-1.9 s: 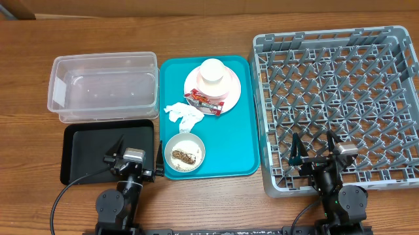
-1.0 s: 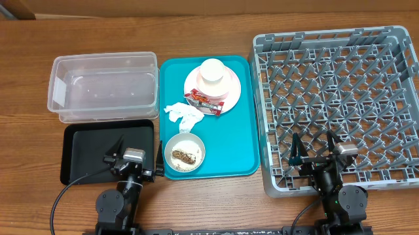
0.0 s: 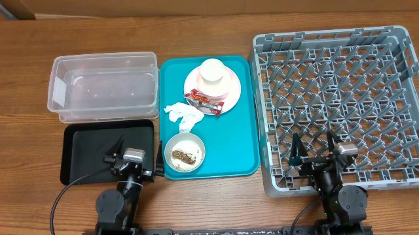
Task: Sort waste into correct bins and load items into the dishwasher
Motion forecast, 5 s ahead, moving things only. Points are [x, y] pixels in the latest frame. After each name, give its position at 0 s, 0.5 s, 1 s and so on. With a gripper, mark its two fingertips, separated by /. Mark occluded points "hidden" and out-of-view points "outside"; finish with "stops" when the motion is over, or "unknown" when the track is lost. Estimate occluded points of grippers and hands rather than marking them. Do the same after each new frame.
robot's left gripper: [125, 136]/[160, 142] [125, 136]/[160, 142] [125, 136]/[160, 142] [125, 136]/[160, 142] [135, 136]/[168, 145] [143, 135]/[176, 150] [163, 124]/[190, 126] [192, 126]/[192, 126] [183, 100]/[184, 100] [182, 109]/[191, 107] [177, 105]/[193, 104]

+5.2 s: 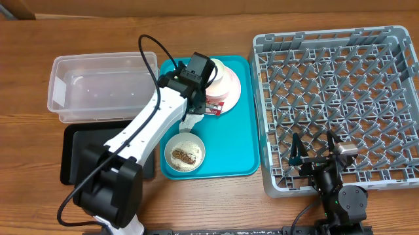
crumpled white napkin: [184, 116] [184, 116] [184, 116] [184, 116] [184, 116] [184, 116] [183, 116] hidden hidden hidden [119, 92]
robot's left gripper: [178, 105]/[193, 105] [180, 107]/[191, 108] [181, 101]/[193, 104] [177, 110]/[190, 115] [175, 111]/[192, 117] [182, 119]/[183, 119] [180, 99]/[180, 99] [128, 90]/[128, 90] [105, 95]/[109, 93] [112, 98]/[133, 87] [185, 87]/[203, 83]

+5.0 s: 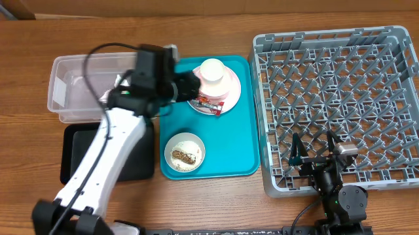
red snack wrapper: [204, 102] [204, 102] [204, 102] [204, 102] hidden hidden hidden hidden hidden hidden [96, 94]
robot's left gripper: [185, 87]/[203, 83] [205, 103]/[227, 96] [202, 108]/[223, 98] [203, 108]/[218, 101] [203, 111]/[214, 107] [205, 111]/[210, 109] [208, 110]/[208, 110] [198, 97]/[198, 97] [144, 83]/[144, 83] [109, 93]/[109, 93] [99, 98]/[99, 98]

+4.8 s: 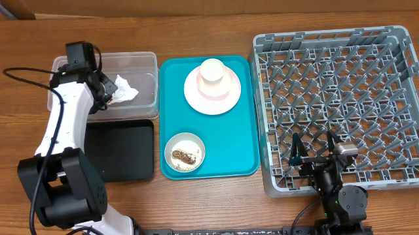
red snack wrapper: [97, 93] [94, 94] hidden [88, 91] stops
robot's left gripper: [102, 97]/[102, 97] [91, 101]/[99, 93] [107, 93]/[119, 84] [191, 107]/[204, 104] [239, 143]/[268, 154] [242, 153]/[252, 157] [212, 152]/[222, 155] [207, 144]/[218, 147] [212, 136]/[224, 139] stops

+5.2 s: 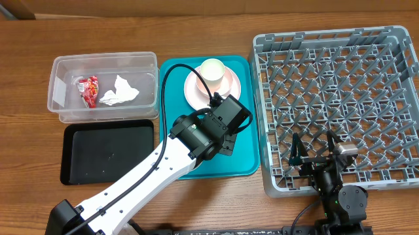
robot's left gripper: [211, 134]/[225, 137] [207, 143]/[217, 146] [207, 147]/[218, 150] [203, 147]/[215, 150] [203, 146]/[216, 149] [201, 149]/[213, 152] [202, 152]/[214, 155] [200, 156]/[211, 158] [201, 157]/[211, 159] [201, 155]/[201, 155] [200, 156]/[200, 156]

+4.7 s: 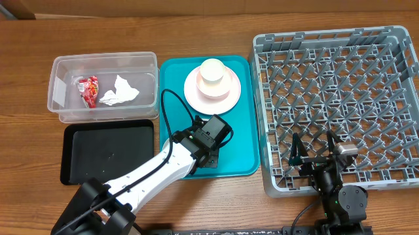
small grey bowl: [182, 152] hidden hidden [156, 138] [125, 136] [117, 142] [109, 137] [104, 133] stops
brown food piece: hidden hidden hidden [155, 142] [122, 139] [113, 147] [102, 152] [90, 157] stops
white rice: hidden hidden hidden [154, 142] [122, 140] [112, 147] [104, 157] [99, 164] [103, 163] stops
robot's left gripper: [201, 155]/[201, 155] [203, 151]/[203, 151] [195, 142]/[195, 142] [171, 133]/[172, 133] [136, 126]/[136, 126] [119, 130]/[119, 130] [98, 131]/[98, 131] [94, 126]/[94, 126] [97, 126]/[97, 126] [93, 122]/[92, 122] [94, 124]/[94, 124]

